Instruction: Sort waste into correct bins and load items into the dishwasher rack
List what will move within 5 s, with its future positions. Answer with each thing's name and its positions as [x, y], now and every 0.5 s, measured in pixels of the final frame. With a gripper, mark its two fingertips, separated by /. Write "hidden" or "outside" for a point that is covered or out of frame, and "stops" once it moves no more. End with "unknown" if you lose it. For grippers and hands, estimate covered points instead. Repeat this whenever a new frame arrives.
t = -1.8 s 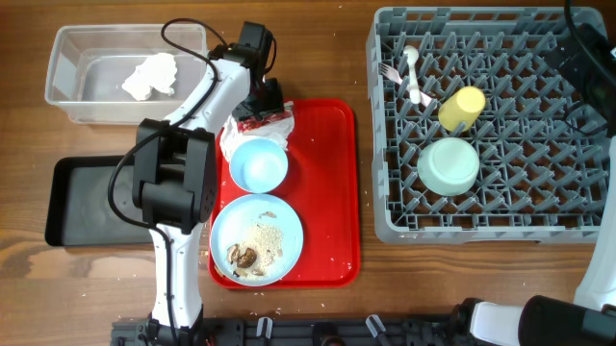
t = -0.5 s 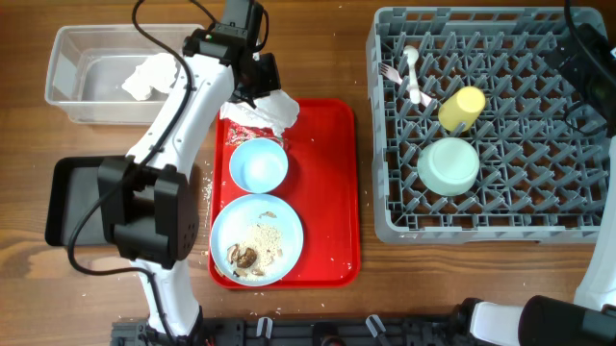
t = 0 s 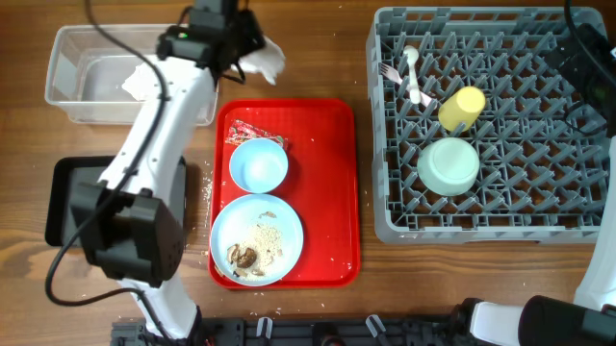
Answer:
crumpled white napkin: [256, 60] [154, 82] stops
red wrapper: [256, 136] [256, 136] [256, 136] [256, 136] [256, 136] [256, 136] [256, 136] [256, 136] [256, 136] hidden [263, 150]
small blue bowl: [258, 165] [258, 165] [258, 165] [258, 165] [258, 165] [258, 165] [258, 165] [258, 165] [258, 165] [272, 168] [295, 176]
robot's left gripper: [239, 29]/[239, 29] [130, 38]/[143, 21] [193, 61]/[218, 43] [243, 105]/[258, 93] [238, 127]/[249, 114] [235, 136]/[245, 123] [225, 128]/[235, 116] [246, 117]/[265, 111] [236, 136]/[236, 136] [235, 153]/[235, 153] [271, 156]/[282, 154]

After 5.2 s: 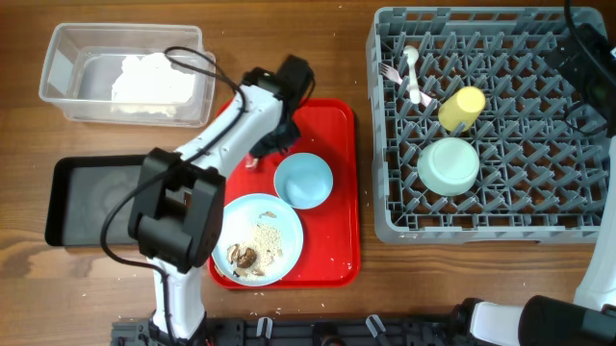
red wrapper: [263, 150] [257, 147] [260, 134] [263, 121] hidden [147, 98] stops
robot's left gripper: [260, 151]/[275, 145] [251, 136]/[277, 128] [250, 145]/[275, 148] [259, 144]/[259, 144] [194, 37]/[194, 37] [137, 72]/[161, 39] [217, 149]/[247, 128] [262, 185]/[294, 171] [262, 175]/[295, 163] [260, 178]/[289, 169] [264, 189]/[264, 189]

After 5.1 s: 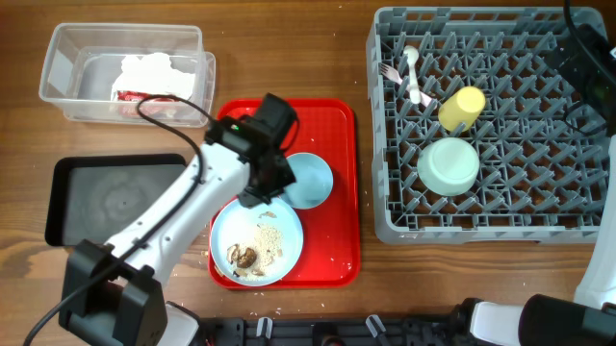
small blue bowl: [303, 181] hidden [295, 155] [295, 155] [295, 155] [295, 155] [293, 156] [287, 161] stops
light blue plate: [256, 239] [256, 239] [256, 239] [256, 239] [256, 239] [256, 239] [254, 240] [246, 242] [234, 226] [189, 188] [143, 151]
rice and food scraps: [255, 249] [255, 249] [255, 249] [255, 249] [255, 249] [255, 249] [253, 250] [246, 253] [235, 237] [190, 202] [146, 166]
robot's left gripper: [274, 194]/[274, 194] [319, 224]/[319, 224] [310, 212]/[310, 212] [249, 170]/[249, 170] [291, 238]/[316, 231] [293, 243]/[316, 241] [296, 241]/[300, 241] [290, 240]/[290, 240] [287, 226]/[287, 226] [256, 175]/[256, 175] [186, 132]/[186, 132]

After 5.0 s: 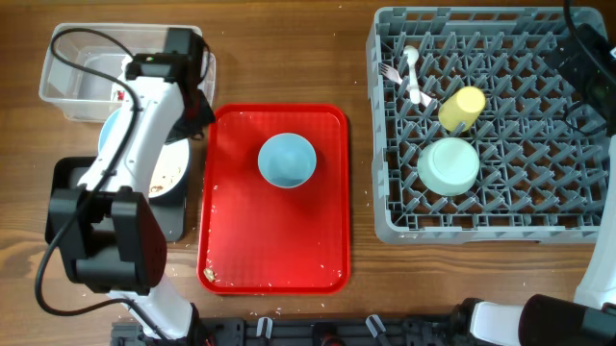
light blue plate: [143, 151] [130, 145] [121, 157] [102, 164] [99, 172] [150, 171] [250, 226] [283, 234] stops
rice and food scraps: [146, 166] [128, 169] [128, 199] [124, 210] stops
robot's left gripper: [186, 132]/[186, 132] [150, 111]/[150, 111] [129, 119]/[129, 119] [88, 138]/[88, 138] [79, 149]/[79, 149] [138, 151]/[138, 151] [281, 201]/[282, 201] [297, 234]/[324, 227] [147, 207]/[191, 169] [111, 219]/[149, 174] [108, 218]/[146, 172]
robot's right gripper: [567, 47]/[612, 88] [567, 47]/[612, 88] [567, 47]/[612, 88] [567, 47]/[612, 88] [567, 47]/[611, 88] [567, 47]/[612, 88] [567, 47]/[611, 88] [567, 47]/[611, 88] [571, 41]/[613, 84] [481, 37]/[497, 77] [291, 163]/[343, 160]

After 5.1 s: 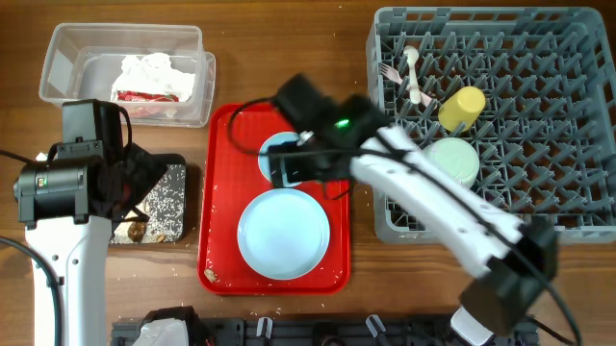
light blue plate: [283, 234] [283, 234] [283, 234] [283, 234] [283, 234] [283, 234] [283, 234] [284, 234] [283, 234] [287, 230] [347, 168]
robot's left gripper: [108, 218]/[146, 172] [97, 202]/[134, 156] [49, 242]/[63, 185] [40, 260]/[48, 201] stops
robot's right gripper: [278, 177]/[328, 171] [243, 185]/[291, 177] [225, 187]/[273, 177] [227, 228]/[257, 220] [233, 233]/[251, 228] [237, 238]/[250, 234] [253, 192]/[285, 183] [307, 194]/[335, 182] [320, 236]/[339, 229] [327, 234]/[328, 234] [380, 167]/[380, 167]

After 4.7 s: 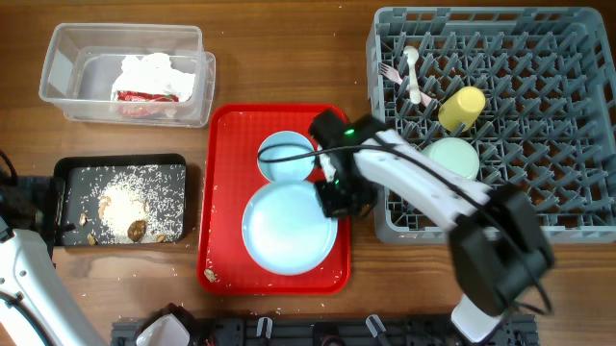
light blue plate: [290, 227] [386, 129] [414, 125] [429, 125] [425, 127] [425, 127] [433, 127] [435, 127] [433, 128] [429, 129] [423, 129]
robot's right gripper: [334, 219]/[335, 219] [440, 151]/[441, 151] [488, 154]/[488, 154] [454, 154]/[454, 154] [410, 122]/[453, 140] [516, 106]/[516, 107] [450, 101]/[450, 102] [459, 99]/[459, 99] [408, 122]/[408, 122] [399, 138]/[399, 138] [395, 145]/[396, 145]

